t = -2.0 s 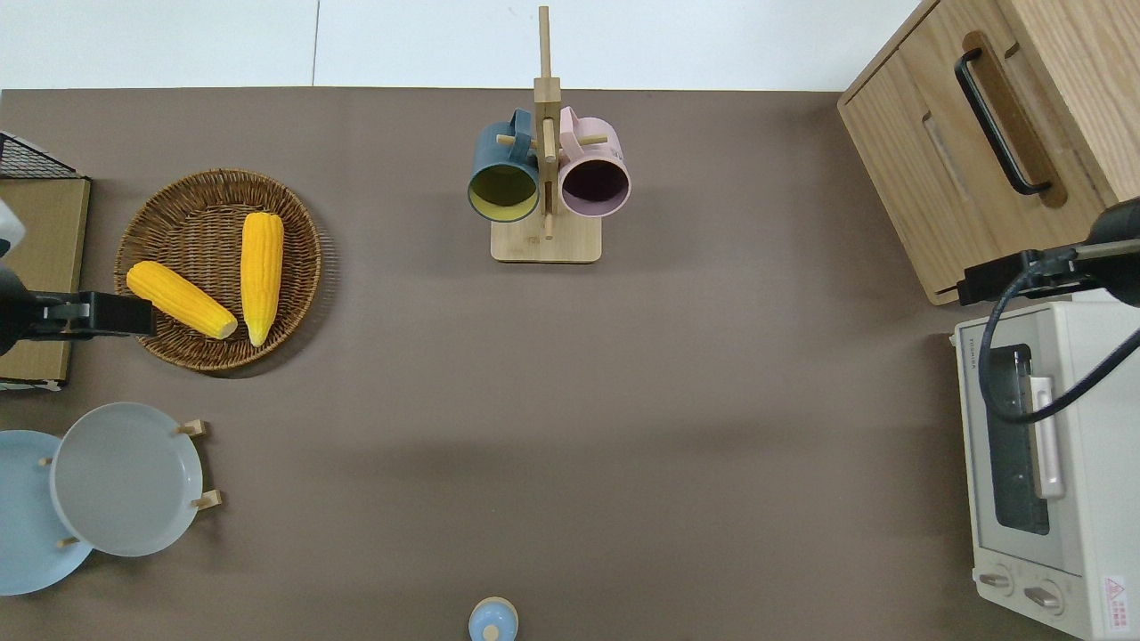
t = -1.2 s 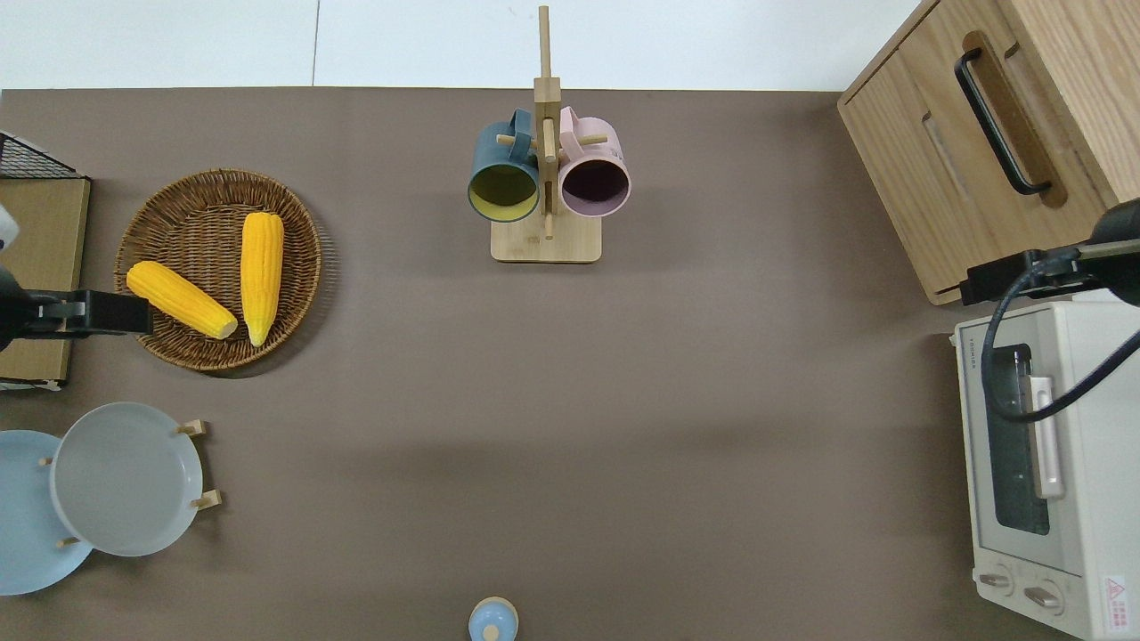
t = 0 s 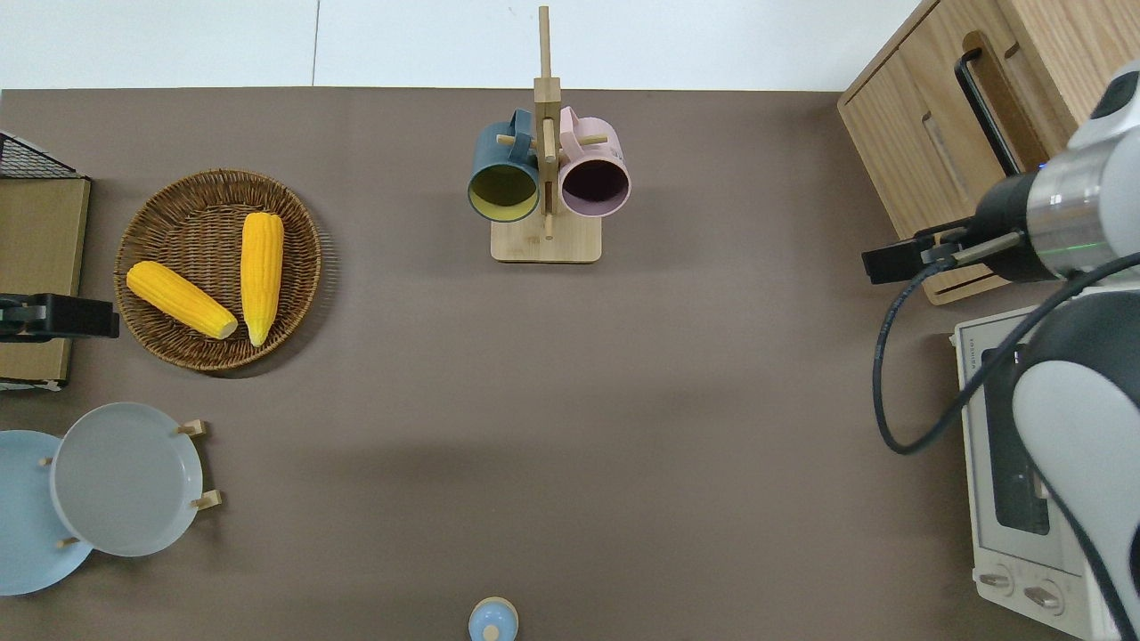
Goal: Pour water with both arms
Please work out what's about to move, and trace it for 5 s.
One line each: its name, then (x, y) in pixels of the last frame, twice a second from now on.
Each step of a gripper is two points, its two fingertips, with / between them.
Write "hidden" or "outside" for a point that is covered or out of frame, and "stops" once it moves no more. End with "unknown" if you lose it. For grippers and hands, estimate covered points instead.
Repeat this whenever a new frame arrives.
right gripper: (1076, 185)/(1129, 180) (969, 185)/(1022, 178) (800, 196)/(850, 189) (768, 198)/(817, 190) (749, 201)/(794, 194) (718, 200)/(760, 194) (689, 195)/(729, 191) (661, 190)/(699, 189) (650, 190)/(686, 190) (639, 192)/(673, 194) (625, 191)/(659, 195)

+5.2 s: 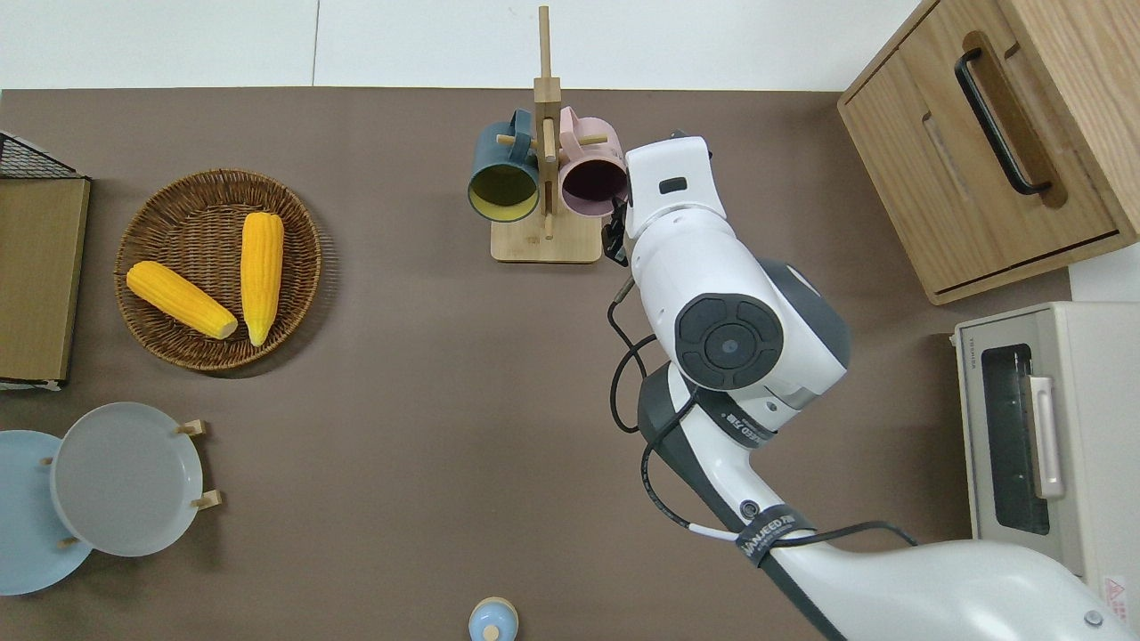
right gripper: (620, 191)/(654, 194) (608, 186)/(642, 186) (610, 184)/(642, 181) (613, 182)/(643, 177) (612, 182)/(641, 177) (611, 183)/(638, 178) stops

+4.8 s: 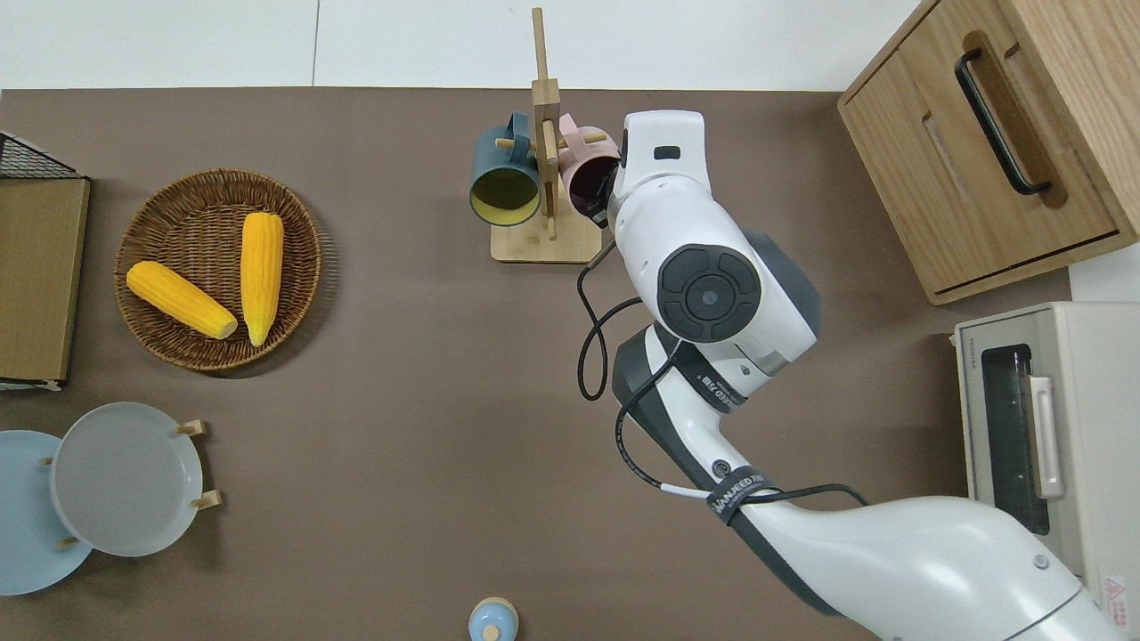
pink mug: (593, 171) (598, 169) (605, 167) (615, 166) (626, 166) (661, 173) (717, 187) (734, 212) (768, 283) (702, 322) (598, 365)
right gripper: (618, 185)/(629, 182) (623, 182)/(633, 178) (630, 179)/(640, 176) (641, 178)/(652, 174) (652, 177)/(663, 173) (688, 182)/(699, 178) (745, 194)/(756, 190) (765, 219)/(776, 215) (805, 287)/(818, 281) (743, 329)/(756, 326) (641, 377)/(654, 376)

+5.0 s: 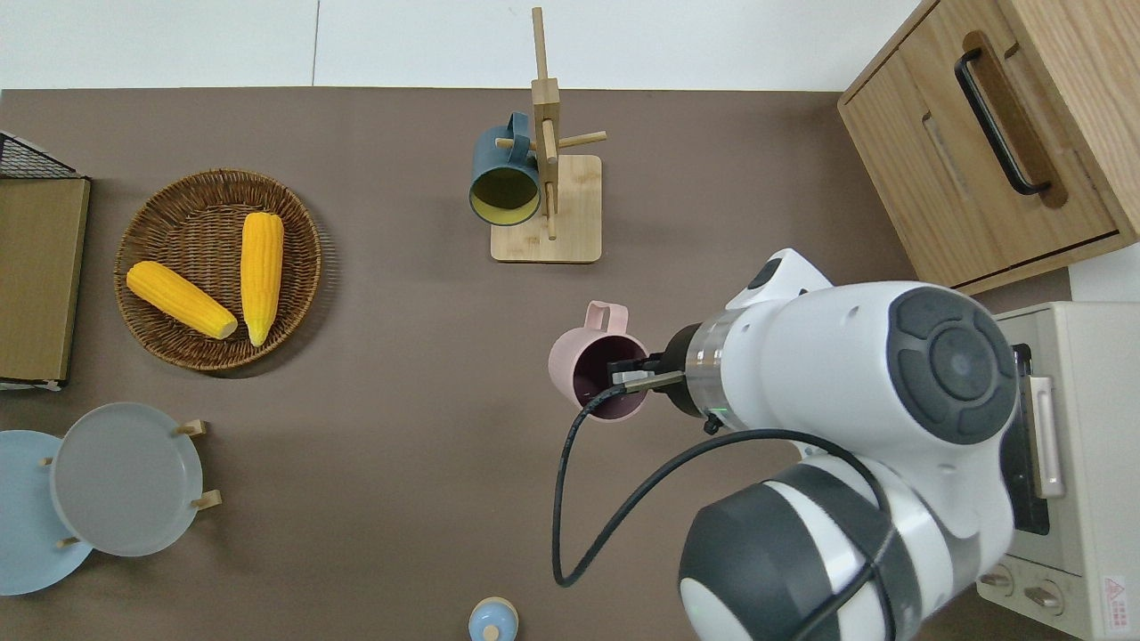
pink mug: (598, 365) (514, 420) (466, 434) (444, 427) (427, 420) (410, 413) (401, 406) stops
white and silver bottle: hidden (18, 395) (40, 396) (80, 403) (124, 412) (168, 422) (179, 424) (181, 425) (196, 431) (229, 446) (294, 466)
left gripper: outside outside (25, 379)/(53, 424) (53, 388)/(85, 428) (99, 403)/(138, 434) (146, 417)/(191, 440) (157, 422)/(204, 442) (160, 423)/(208, 443) (173, 433)/(224, 447) (205, 448)/(259, 457) (269, 468)/(326, 475)
right gripper: (641, 377)/(654, 376) (552, 431)/(564, 430) (500, 445)/(511, 445) (473, 439)/(484, 440) (451, 432)/(461, 433) (428, 425)/(439, 427) (419, 419)/(430, 421) (413, 414)/(423, 416) (411, 402)/(436, 408) (553, 337)/(586, 342) (787, 269)/(829, 268)

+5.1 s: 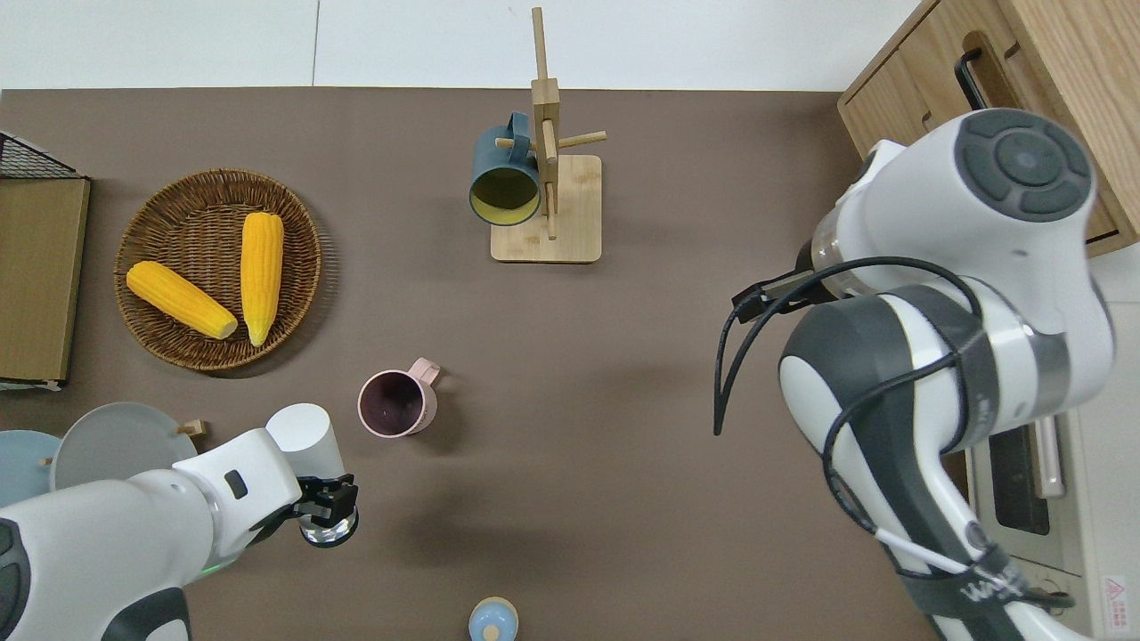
white and silver bottle: (313, 472) (342, 479) (356, 474) (356, 478) (351, 488) stops
left gripper: (289, 474)/(346, 481) (315, 479)/(371, 486) (330, 474)/(383, 481) (329, 474)/(383, 483) (324, 484)/(378, 491) (324, 478)/(378, 486) stops
right gripper: (855, 251)/(900, 247) (1018, 244)/(1068, 237) outside outside outside outside outside outside outside outside outside

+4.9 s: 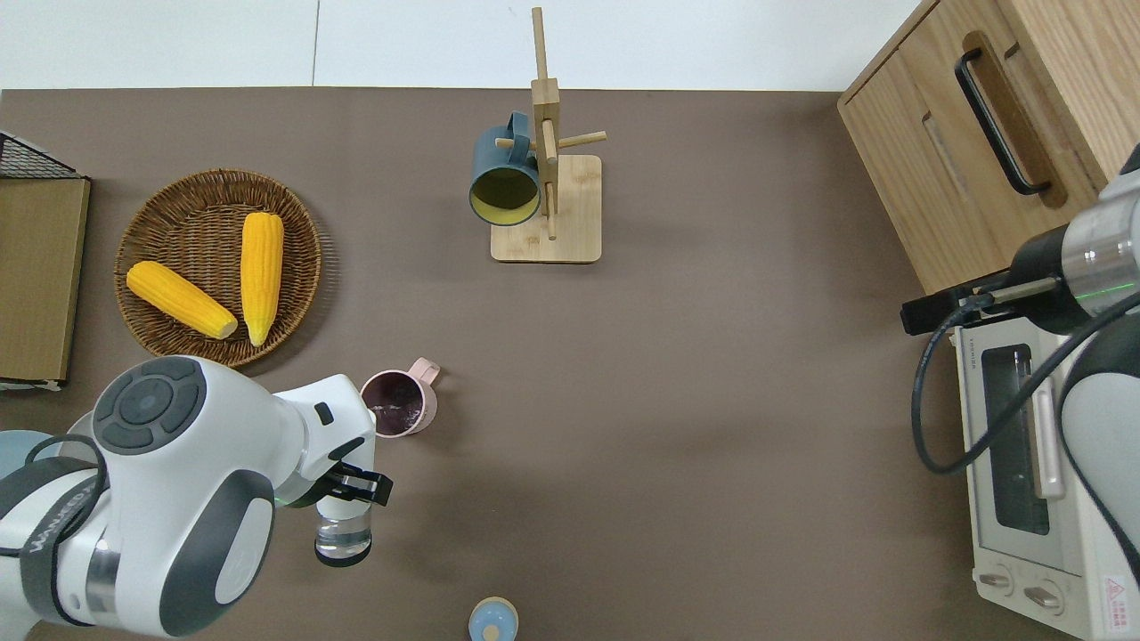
white and silver bottle: (347, 483) (344, 479) (321, 470) (297, 460) (156, 404) (37, 370) hidden hidden hidden hidden hidden
left gripper: (321, 475)/(374, 484) (317, 472)/(371, 481) (295, 467)/(350, 474) (272, 462)/(329, 466) (133, 404)/(184, 419) outside outside outside outside outside outside

